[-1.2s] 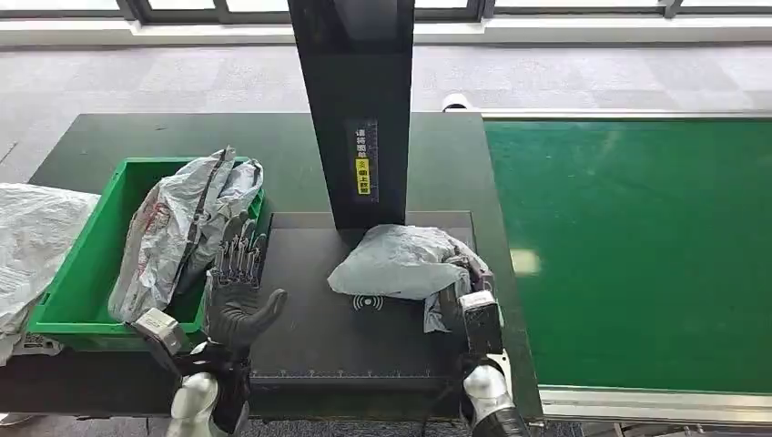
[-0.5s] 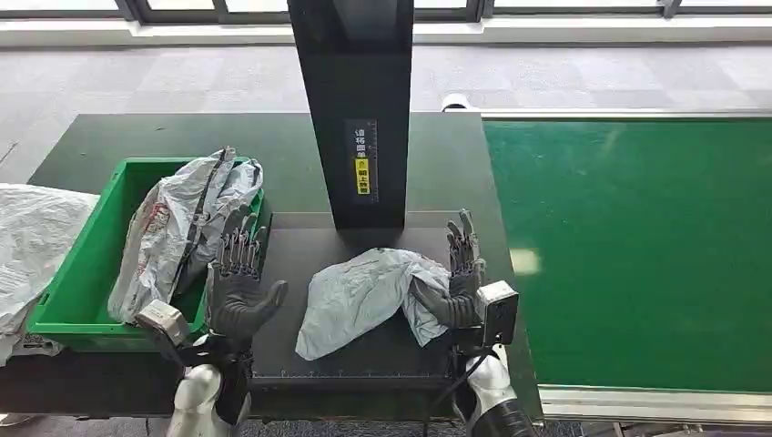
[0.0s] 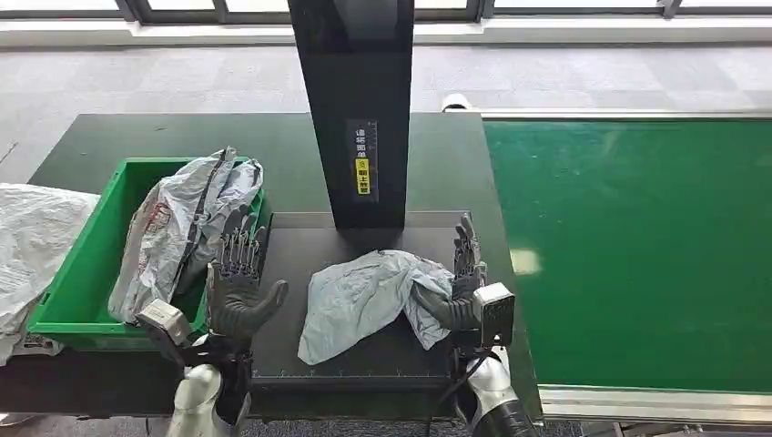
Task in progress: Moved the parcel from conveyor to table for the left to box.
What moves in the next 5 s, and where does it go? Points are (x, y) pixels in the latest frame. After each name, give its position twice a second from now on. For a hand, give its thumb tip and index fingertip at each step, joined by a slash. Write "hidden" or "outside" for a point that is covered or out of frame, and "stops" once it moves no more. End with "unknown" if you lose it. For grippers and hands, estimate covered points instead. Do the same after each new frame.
gray plastic mailer parcel: (372, 299) (383, 299) (398, 311) (407, 317) (411, 317) (411, 315) (384, 287) (314, 237) (256, 194) (210, 185) (174, 185)
left robot hand: (283, 285)/(263, 229) (326, 303)/(303, 229) (367, 322)/(343, 238) (366, 317)/(359, 271) (365, 309)/(366, 288) (365, 305)/(367, 291) (332, 274)/(332, 260) (257, 220)/(255, 204) (174, 178)/(169, 161) (127, 165)/(114, 153) (98, 162)/(77, 154)
right robot hand: (415, 287)/(466, 216) (434, 281)/(496, 215) (456, 272)/(527, 214) (459, 271)/(531, 214) (464, 271)/(537, 214) (466, 272)/(541, 214) (470, 274)/(546, 215) (478, 273)/(555, 217) (482, 270)/(559, 214) (479, 271)/(555, 214) (475, 273)/(551, 215)

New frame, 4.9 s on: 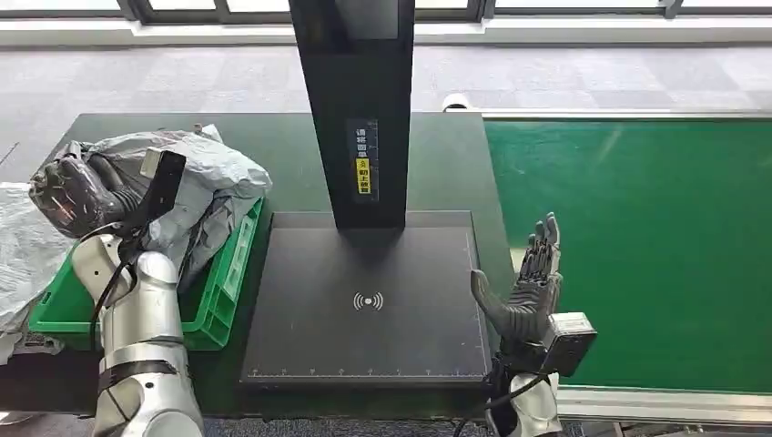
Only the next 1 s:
gray plastic mailer parcel: (175, 185) (171, 203) (165, 217)
left robot hand: (98, 161)/(76, 152) (112, 179)/(53, 148) (98, 180)/(15, 172)

